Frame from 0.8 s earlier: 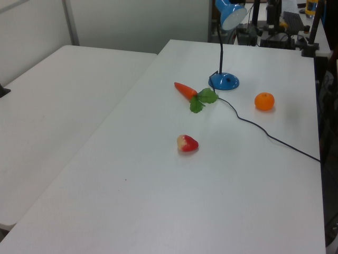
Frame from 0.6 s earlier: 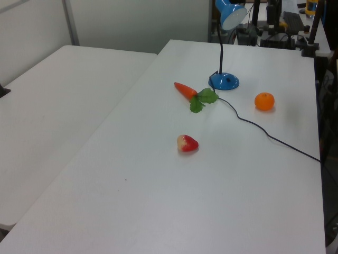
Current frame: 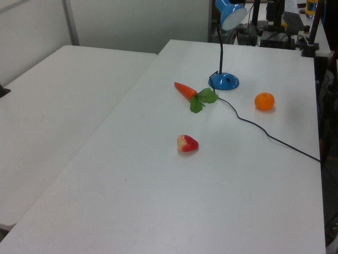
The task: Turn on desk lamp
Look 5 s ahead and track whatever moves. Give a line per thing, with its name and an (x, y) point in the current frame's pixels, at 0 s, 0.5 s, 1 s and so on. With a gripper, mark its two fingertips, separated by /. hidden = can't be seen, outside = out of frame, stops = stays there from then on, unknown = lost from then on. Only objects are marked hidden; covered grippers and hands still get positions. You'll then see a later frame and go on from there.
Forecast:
gripper: (278, 26)/(272, 31) (270, 23)/(259, 26) (261, 27)/(252, 28) (240, 50)/(240, 50) (230, 62)/(230, 62) (232, 68)/(232, 68) (228, 77)/(228, 77) stops

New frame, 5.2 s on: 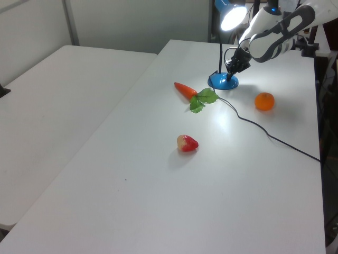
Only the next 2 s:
gripper: (229, 77)/(229, 77) (227, 77)/(227, 77) (226, 78)/(225, 78) (236, 73)/(236, 73) (250, 62)/(248, 63)

